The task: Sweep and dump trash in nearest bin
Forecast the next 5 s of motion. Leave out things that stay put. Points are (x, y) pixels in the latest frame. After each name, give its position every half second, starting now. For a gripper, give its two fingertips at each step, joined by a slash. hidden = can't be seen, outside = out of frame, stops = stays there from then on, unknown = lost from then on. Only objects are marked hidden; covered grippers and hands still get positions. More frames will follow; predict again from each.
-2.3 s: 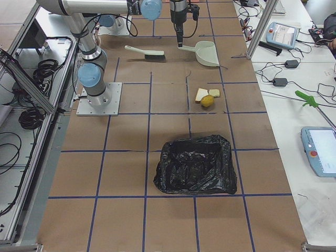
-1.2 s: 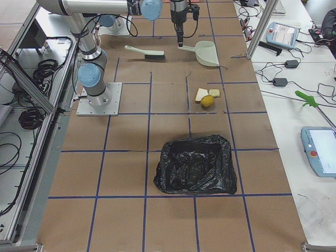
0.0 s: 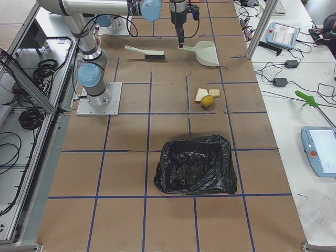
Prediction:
robot's left gripper: (171, 3)/(171, 10) (158, 19)/(159, 27) (148, 30)/(147, 38) (144, 38)/(143, 46) (142, 43)/(140, 52) (138, 46)/(137, 54) (138, 47)/(136, 54) (137, 47)/(136, 54) stops

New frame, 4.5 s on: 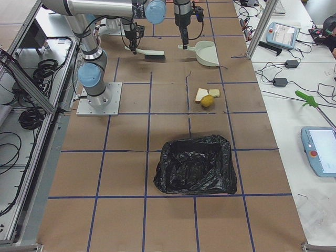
white hand brush with dark bristles: (146, 52) (147, 49) (149, 44) (154, 37) (158, 30) hidden hidden hidden (165, 18) stops
robot's left gripper: (136, 49)/(135, 53) (136, 49)/(135, 52) (137, 41)/(137, 43) (141, 33)/(141, 35) (148, 27)/(148, 29) (153, 23)/(153, 25) (158, 14)/(158, 16) (159, 12)/(159, 14) stops
robot's right gripper: (183, 39)/(185, 49) (183, 39)/(185, 49) (183, 39)/(185, 49) (183, 39)/(185, 49) (183, 39)/(185, 49) (185, 40)/(187, 50) (185, 38)/(188, 48) (188, 34)/(190, 44) (188, 33)/(190, 41) (187, 36)/(189, 44) (186, 43)/(188, 51)

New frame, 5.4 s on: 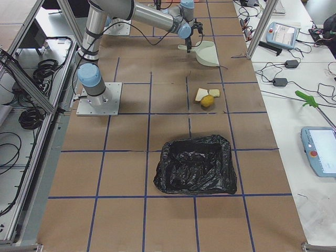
white hand brush with dark bristles: (164, 18) (164, 19) (163, 19) (163, 19) (163, 19) (163, 19) (163, 19) (163, 19) (164, 19) (171, 22) (177, 25)
pale green dustpan: (204, 53) (204, 53) (204, 53) (204, 52) (205, 49) (206, 47) (205, 49) (204, 52) (203, 56) (200, 73) (197, 90)
robot's left gripper: (158, 11)/(158, 13) (156, 11)/(156, 13) (154, 12)/(154, 14) (154, 12)/(154, 14) (154, 13)/(154, 15) (153, 14)/(153, 16) (153, 14)/(153, 16) (153, 15)/(153, 17) (153, 16)/(153, 18) (156, 18)/(155, 20) (165, 23)/(164, 25)
robot's right gripper: (187, 45)/(188, 53) (187, 46)/(189, 54) (187, 46)/(189, 54) (187, 49)/(188, 53) (187, 50)/(188, 53) (189, 44)/(189, 46) (191, 40)/(192, 43) (191, 44)/(193, 47) (186, 55)/(189, 58) (184, 77)/(189, 80) (187, 98)/(193, 99)

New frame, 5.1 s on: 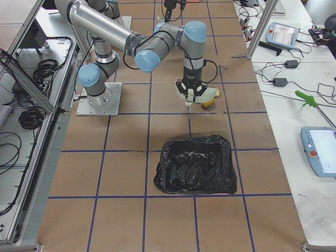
white hand brush with dark bristles: (178, 25) (187, 40) (195, 54) (198, 66) (196, 74) (194, 80) (191, 85) (192, 89) (193, 93) (195, 92) (197, 88)
pale green dustpan: (196, 93) (200, 105) (203, 116) (206, 121) (209, 121) (209, 120) stops
large pale bread piece: hidden hidden (202, 95) hidden hidden hidden hidden hidden (202, 114) stops
robot's left gripper: (167, 25)/(166, 27) (177, 40)/(176, 42) (186, 53)/(185, 56) (189, 64)/(189, 66) (186, 71)/(185, 74) (182, 74)/(182, 77) (180, 79)/(179, 82) (178, 87)/(178, 90) (177, 93)/(177, 95) (179, 90)/(178, 92) (187, 79)/(187, 82)
robot's right gripper: (187, 100)/(194, 102) (196, 116)/(202, 117) (204, 127)/(211, 126) (211, 134)/(218, 134) (212, 134)/(218, 134) (212, 132)/(218, 132) stops

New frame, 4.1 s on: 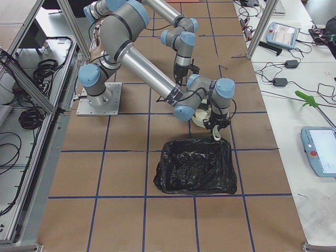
white hand brush with dark bristles: (193, 94) (196, 91) (198, 87) (200, 83) (201, 83) (200, 87) (199, 92) (198, 95) (195, 94) (190, 88) (183, 75)
robot's left gripper: (176, 94)/(176, 96) (181, 86)/(181, 89) (189, 78)/(189, 80) (191, 76)/(191, 79) (190, 77)/(190, 80) (189, 80)/(188, 83) (186, 89)/(185, 91) (182, 93)/(182, 96) (179, 93)/(179, 95) (171, 90)/(170, 91) (171, 75)/(170, 77)

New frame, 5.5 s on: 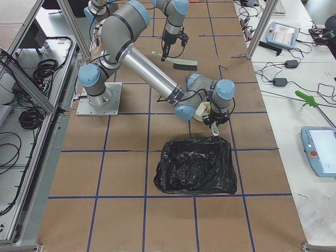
white hand brush with dark bristles: (176, 61) (165, 53) (156, 47) (153, 49) (150, 50) (148, 51) stops
pale green dustpan: (210, 114) (210, 111) (210, 108) (210, 102) (210, 95) (205, 96) (198, 101) (191, 106) (189, 128) (188, 153) (187, 169)
round yellow potato-like item: hidden hidden hidden hidden hidden hidden hidden (203, 105) (203, 124) (203, 147) (203, 162)
large pale bread piece: (202, 109) (202, 106) (202, 103) (202, 97) (201, 91) (196, 91) (188, 97) (180, 102) (177, 124) (175, 148) (174, 164)
small pale yellow piece: (211, 107) (211, 105) (211, 101) (210, 95) (210, 89) hidden hidden hidden hidden hidden hidden
robot's left gripper: (162, 57)/(162, 60) (150, 46)/(150, 48) (141, 43)/(141, 45) (137, 44)/(137, 47) (137, 47)/(137, 50) (136, 48)/(136, 51) stops
robot's right gripper: (210, 127)/(215, 127) (210, 125)/(216, 125) (210, 122)/(216, 122) (211, 118)/(216, 118) (210, 111)/(216, 110) (206, 100)/(212, 99) (198, 103)/(205, 103) (187, 124)/(194, 124) (180, 146)/(188, 147) (186, 182)/(194, 182) (185, 191)/(193, 191)

